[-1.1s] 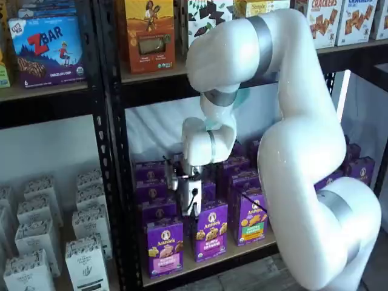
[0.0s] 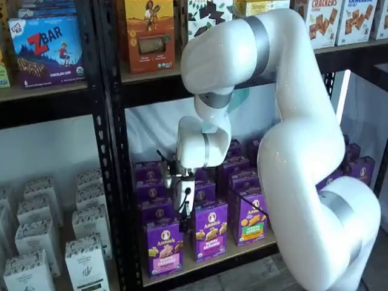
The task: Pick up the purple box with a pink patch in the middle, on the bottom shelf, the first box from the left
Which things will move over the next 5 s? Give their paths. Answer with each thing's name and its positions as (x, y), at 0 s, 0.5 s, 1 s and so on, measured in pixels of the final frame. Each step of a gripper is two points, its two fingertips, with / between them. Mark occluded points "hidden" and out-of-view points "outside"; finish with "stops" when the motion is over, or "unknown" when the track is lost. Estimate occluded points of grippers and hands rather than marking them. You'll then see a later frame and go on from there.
robot gripper: (183, 232)/(180, 223) (180, 234)/(177, 224) (177, 236)/(175, 226) (177, 236)/(175, 227) (178, 236)/(175, 227) (178, 232)/(176, 223) (178, 235)/(175, 225) (178, 238)/(175, 229) (177, 242)/(174, 233) (176, 244)/(173, 234) (174, 244)/(172, 236)

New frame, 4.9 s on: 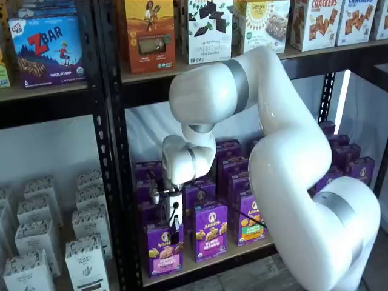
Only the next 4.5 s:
purple Annie's box with pink patch: (164, 249) (165, 250) (165, 250) (166, 250) (169, 252) (171, 255) (173, 257) (178, 258) (187, 254) (193, 251)
robot gripper: (175, 244)/(172, 236) (174, 243)/(172, 238) (173, 242)/(172, 238) (174, 242)/(173, 238) (177, 242)/(175, 238) (178, 242)/(177, 238) (180, 244)/(178, 239) (185, 243)/(183, 239) (194, 238)/(192, 234) (200, 235)/(198, 230)

